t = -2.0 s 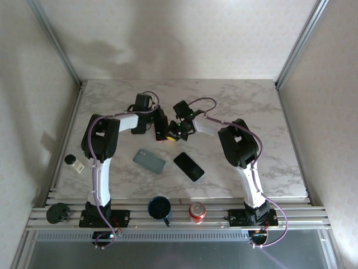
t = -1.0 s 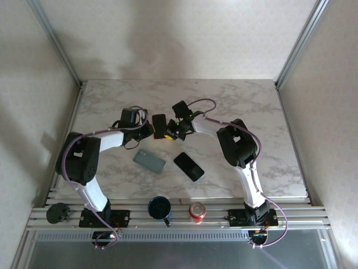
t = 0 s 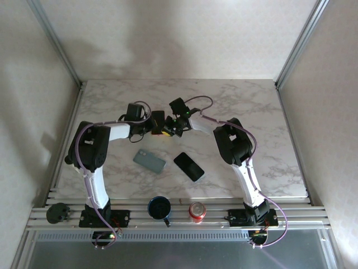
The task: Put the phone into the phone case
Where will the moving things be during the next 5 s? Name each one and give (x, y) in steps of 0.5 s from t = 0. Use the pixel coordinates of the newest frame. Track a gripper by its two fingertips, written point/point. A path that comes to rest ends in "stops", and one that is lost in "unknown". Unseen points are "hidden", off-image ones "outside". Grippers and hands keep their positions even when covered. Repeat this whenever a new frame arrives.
robot's left gripper: (155, 125)/(155, 125) (156, 121)/(156, 121) (156, 120)/(156, 120) (150, 110)/(151, 109) (136, 141)/(139, 140) (138, 156)/(141, 154) (139, 158)/(142, 156) (140, 156)/(143, 155) (141, 155)/(143, 153) (143, 149)/(145, 148) (151, 144)/(155, 142)
robot's right gripper: (164, 133)/(164, 133) (164, 131)/(164, 131) (165, 130)/(165, 130) (173, 119)/(176, 120) (191, 153)/(205, 152) (183, 168)/(200, 160) (180, 170)/(196, 160) (179, 172)/(195, 162) (180, 175)/(194, 165) (181, 174)/(191, 166) (184, 172)/(193, 163)

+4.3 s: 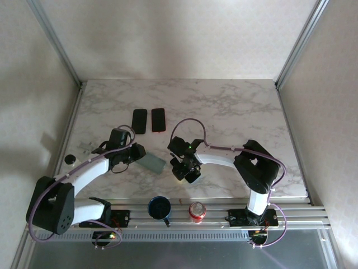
black phone: (186, 170) (186, 167) (187, 165) (187, 164) (187, 164) (187, 162) (188, 162) (188, 161) (189, 155) (189, 147) (191, 140)
robot's left gripper: (141, 154)/(144, 152) (147, 145)/(150, 143) (160, 145)/(165, 143) (170, 146)/(175, 144) (175, 148)/(178, 145) (176, 151)/(180, 149) (179, 154)/(182, 152) (180, 156)/(183, 154) (182, 152)/(183, 151) (181, 144)/(181, 143) (183, 137)/(183, 136)
robot's right gripper: (180, 175)/(192, 165) (181, 174)/(191, 165) (183, 167)/(192, 158) (184, 167)/(193, 158) (185, 167)/(194, 158) (185, 166)/(193, 157) (184, 166)/(193, 157) (185, 165)/(193, 156) (184, 162)/(195, 152) (196, 153)/(211, 155) (197, 143)/(203, 147)

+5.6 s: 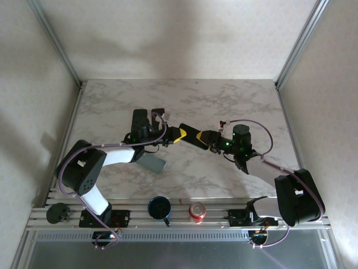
black phone: (195, 137) (195, 137) (195, 139) (194, 140) (195, 139) (199, 136) (202, 136) (210, 138) (216, 140) (220, 142) (221, 141)
teal phone case: (149, 161) (149, 161) (149, 161) (149, 161) (149, 161) (149, 161) (153, 160) (165, 153) (175, 150) (181, 152) (182, 152)
robot's left gripper: (185, 135)/(186, 135) (185, 136)/(186, 135) (179, 138)/(181, 135) (157, 144)/(161, 141) (158, 162)/(161, 161) (163, 165)/(165, 165) (167, 164)/(167, 164) (181, 151)/(181, 151) (194, 151)/(194, 151) (199, 154)/(199, 154) (198, 150)/(202, 151)
robot's right gripper: (197, 136)/(200, 141) (200, 136)/(201, 136) (201, 140)/(201, 140) (200, 137)/(200, 138) (199, 139)/(200, 140) (205, 135)/(206, 135) (207, 136)/(208, 137) (215, 136)/(215, 137) (225, 139)/(225, 140) (227, 142)/(227, 142) (227, 141)/(228, 141)

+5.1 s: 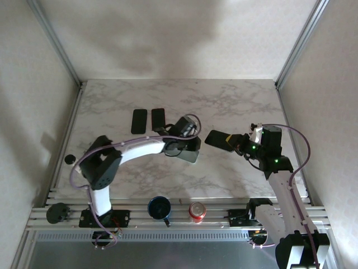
black phone: (221, 141) (204, 143) (195, 145) (186, 146) (182, 148) (181, 148) (179, 148) (178, 147) (178, 147) (179, 149) (182, 152)
robot's left gripper: (195, 144)/(198, 145) (159, 137)/(162, 136) (159, 145)/(163, 143) (162, 145)/(166, 144) (163, 145)/(167, 144) (163, 145)/(167, 143) (166, 143)/(170, 141) (167, 142)/(172, 141) (167, 143)/(171, 141) (166, 145)/(170, 143) (168, 148)/(172, 146)
robot's right gripper: (227, 140)/(228, 141) (209, 142)/(209, 143) (195, 145)/(196, 146) (187, 146)/(188, 147) (187, 147)/(188, 148) (186, 147)/(187, 148) (186, 147)/(186, 148) (183, 146)/(184, 147) (183, 146)/(184, 147) (182, 147)/(185, 150) (179, 145)/(193, 153)

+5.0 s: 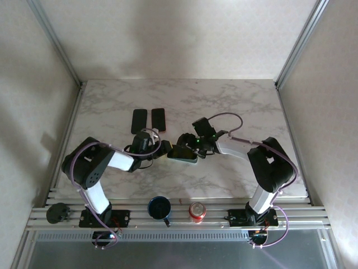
robot's left gripper: (168, 148)/(172, 146) (169, 149)/(173, 147) (170, 150)/(174, 148) (171, 150)/(175, 147) (172, 149)/(175, 147) (172, 149)/(176, 147) (174, 148)/(178, 146) (175, 148)/(178, 146) (175, 143)/(178, 141) (177, 144)/(180, 142) (180, 144)/(183, 143)
robot's right gripper: (180, 145)/(193, 153) (179, 145)/(195, 154) (180, 145)/(198, 153) (183, 149)/(201, 156) (184, 151)/(202, 157) (184, 151)/(202, 158) (186, 150)/(204, 156) (187, 151)/(206, 156) (199, 148)/(205, 150) (206, 160)/(206, 160) (202, 160)/(202, 160)

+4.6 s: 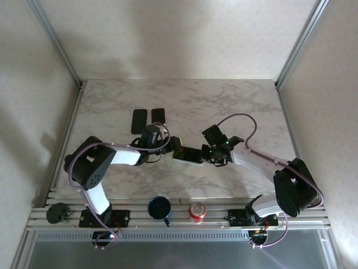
robot's left gripper: (178, 144)/(181, 143) (180, 145)/(183, 143) (180, 145)/(183, 144) (180, 145)/(183, 144) (181, 145)/(184, 143) (182, 144)/(184, 143) (182, 143)/(185, 142) (185, 139)/(188, 138) (184, 135)/(187, 134) (177, 141)/(180, 140) (178, 143)/(181, 141)
robot's right gripper: (204, 158)/(204, 158) (201, 160)/(201, 160) (201, 161)/(201, 161) (201, 163)/(201, 163) (201, 163)/(201, 163) (201, 165)/(201, 165) (201, 165)/(201, 165) (199, 163)/(199, 163) (195, 151)/(195, 151) (202, 148)/(202, 148) (205, 153)/(205, 153)

